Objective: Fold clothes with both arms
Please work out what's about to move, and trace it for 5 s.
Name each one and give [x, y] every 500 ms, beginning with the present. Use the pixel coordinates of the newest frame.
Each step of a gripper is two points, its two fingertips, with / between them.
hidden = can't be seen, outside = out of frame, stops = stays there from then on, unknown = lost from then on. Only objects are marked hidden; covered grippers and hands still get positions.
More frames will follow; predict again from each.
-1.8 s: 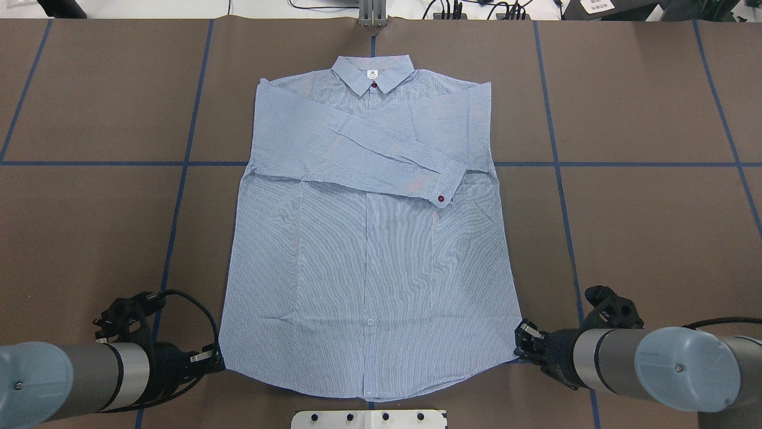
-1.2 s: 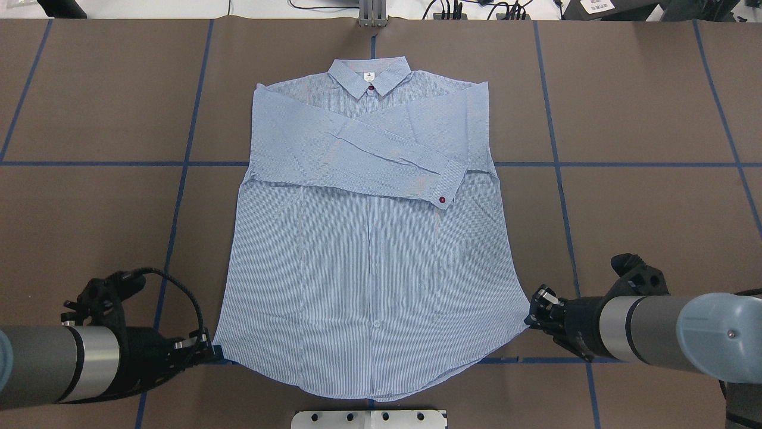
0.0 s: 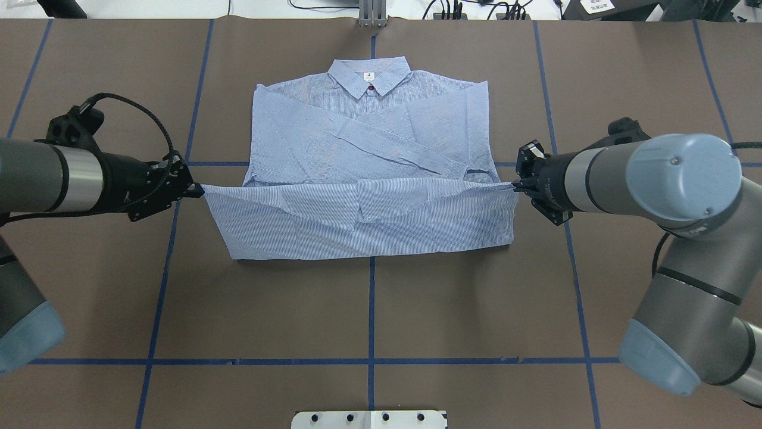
light blue striped shirt: [370, 168] [372, 162] [371, 153] [370, 147] stops
robot's left gripper: [201, 189]/[202, 188] [226, 142]/[226, 141] [233, 108]/[233, 108] [240, 88]/[240, 87] [237, 79]/[237, 79] [241, 75]/[242, 75] [239, 78]/[244, 72] [240, 67]/[247, 57] stops
robot's right gripper: [518, 184]/[518, 185] [513, 150]/[513, 151] [502, 115]/[503, 116] [492, 101]/[492, 102] [498, 93]/[499, 94] [496, 91]/[497, 92] [490, 84]/[496, 94] [482, 87]/[498, 115] [485, 161]/[506, 191] [486, 183]/[507, 211] [487, 189]/[501, 207]

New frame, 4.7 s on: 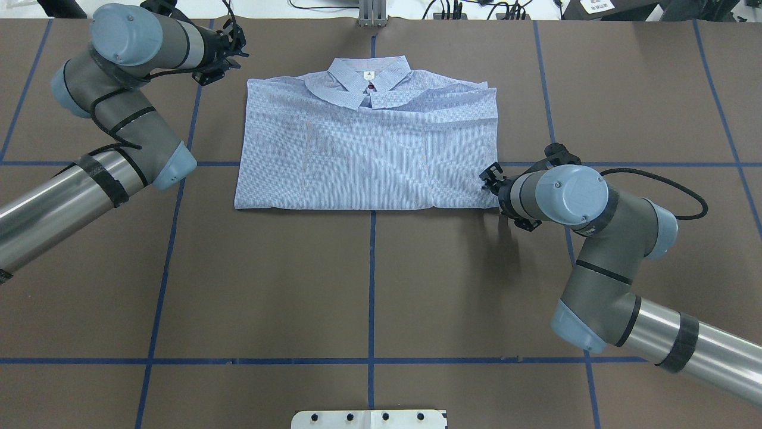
light blue striped shirt: [369, 142] [369, 143] [382, 158] [419, 216] [442, 267] [444, 275] stops
robot's left gripper: [239, 64]/[246, 54] [241, 63]/[248, 52] [241, 63]/[248, 52] [248, 67]/[255, 57] [256, 83]/[264, 73] [255, 136]/[265, 123] [270, 229]/[288, 210] [278, 253]/[295, 237] stops
robot's right gripper: [486, 185]/[506, 211] [490, 195]/[494, 200] [498, 219]/[498, 220] [510, 329]/[511, 330] outside [495, 345]/[532, 379] [490, 208]/[524, 246] [499, 176]/[533, 212] stops

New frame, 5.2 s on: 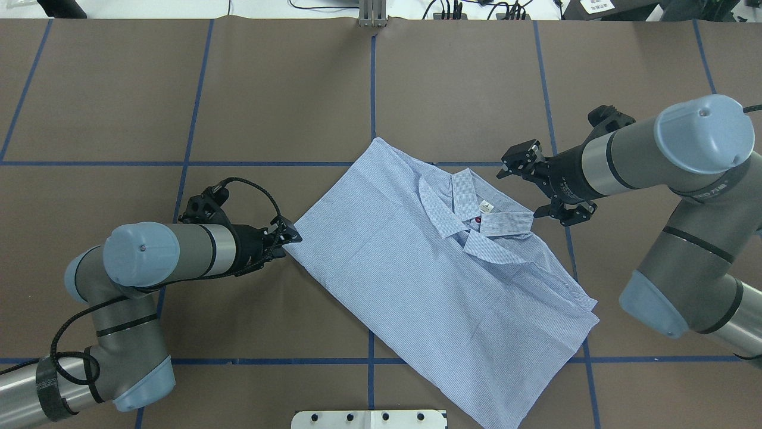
light blue striped shirt: [444, 275] [444, 275] [444, 275] [439, 272] [418, 257] [404, 245] [394, 234] [384, 223] [380, 218] stops
robot's left gripper: [284, 251]/[300, 237] [284, 252]/[299, 238] [284, 252]/[298, 239] [289, 244]/[292, 242] [283, 200]/[284, 200] [290, 113]/[290, 113] [306, 85]/[309, 83] [285, 83]/[304, 70] [255, 87]/[272, 74] stops
robot's right gripper: [500, 176]/[534, 211] [501, 176]/[534, 212] [501, 176]/[534, 212] [500, 176]/[534, 212] [500, 175]/[533, 211] [499, 175]/[533, 211] [476, 171]/[510, 207] [422, 216]/[459, 245] [414, 252]/[454, 274] [432, 263]/[466, 295] [437, 288]/[466, 324]

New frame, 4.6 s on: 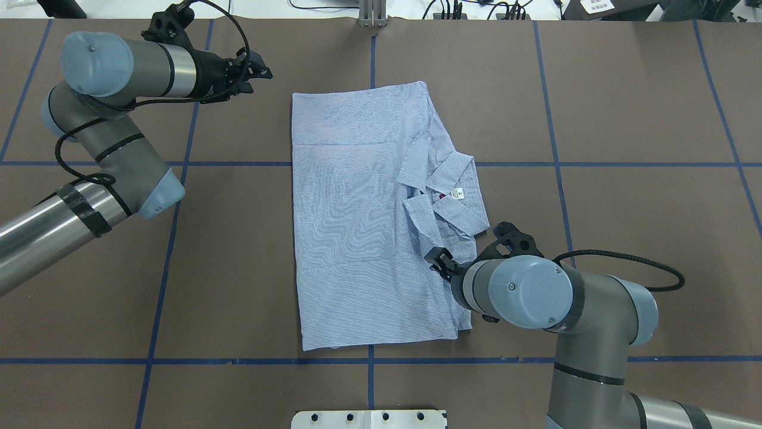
robot's left gripper: [253, 88]/[271, 75] [253, 88]/[271, 75] [253, 88]/[271, 75] [253, 88]/[271, 75] [252, 88]/[270, 75] [252, 88]/[270, 75] [252, 88]/[270, 75] [253, 87]/[270, 73] [246, 115]/[262, 98] [260, 241]/[283, 213] [288, 323]/[311, 298]
robot's right gripper: [434, 266]/[467, 299] [437, 290]/[465, 327] [445, 297]/[470, 330] [444, 302]/[469, 334] [445, 306]/[468, 336] [446, 307]/[466, 334] [449, 313]/[459, 326] [455, 318]/[456, 319] [461, 326]/[461, 327] [460, 332]/[460, 333] [459, 332]/[460, 333]

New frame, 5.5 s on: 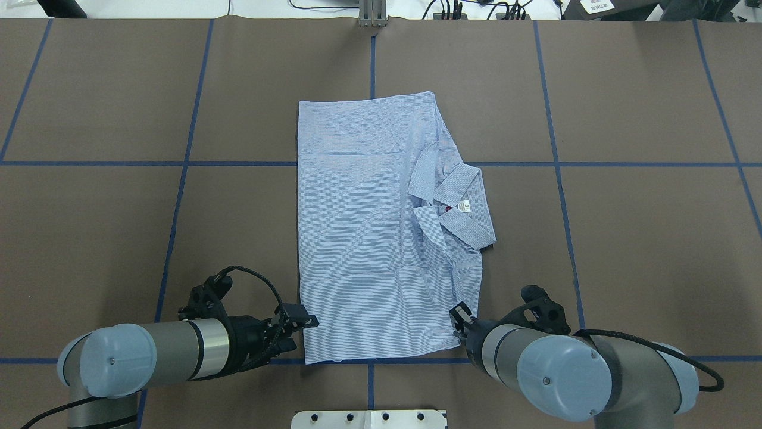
light blue striped shirt: [386, 229] [386, 229] [386, 229] [385, 233] [384, 236] [383, 206] [382, 186] [380, 171] [378, 156] [375, 141] [374, 137]
robot's left gripper: [299, 351]/[319, 331] [302, 361]/[320, 344] [306, 358]/[315, 351] [312, 355]/[313, 355] [303, 355]/[304, 354] [313, 245]/[314, 244] [302, 154]/[303, 153] [293, 119]/[294, 119] [297, 104]/[298, 104] [302, 93]/[302, 92] [301, 86]/[302, 85]
robot's right gripper: [458, 332]/[459, 333] [458, 332]/[459, 333] [458, 332]/[459, 333] [457, 332]/[458, 333] [465, 331]/[465, 332] [462, 257]/[463, 258] [457, 177]/[457, 178] [442, 135]/[442, 136] [436, 124]/[436, 125] [434, 110]/[435, 110] [422, 83]/[435, 96]

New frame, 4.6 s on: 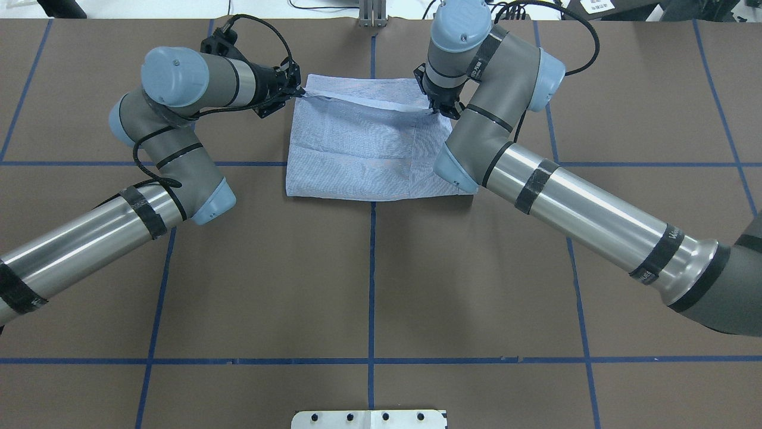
robot's left gripper: [302, 92]/[302, 92] [300, 85]/[301, 83] [278, 75]/[290, 58] [272, 68]/[284, 49] [265, 60]/[276, 41] [265, 57]/[277, 37] [263, 59]/[275, 39] [263, 60]/[275, 39] [264, 62]/[276, 40] [265, 63]/[278, 41] [268, 67]/[281, 46]
robot's right gripper: [434, 108]/[435, 109] [421, 76]/[435, 93] [420, 42]/[439, 64] [416, 67]/[439, 92] [409, 89]/[432, 112] [423, 84]/[448, 105] [433, 75]/[455, 99] [436, 87]/[454, 108] [429, 91]/[447, 112] [433, 103]/[442, 113] [439, 104]/[440, 104]

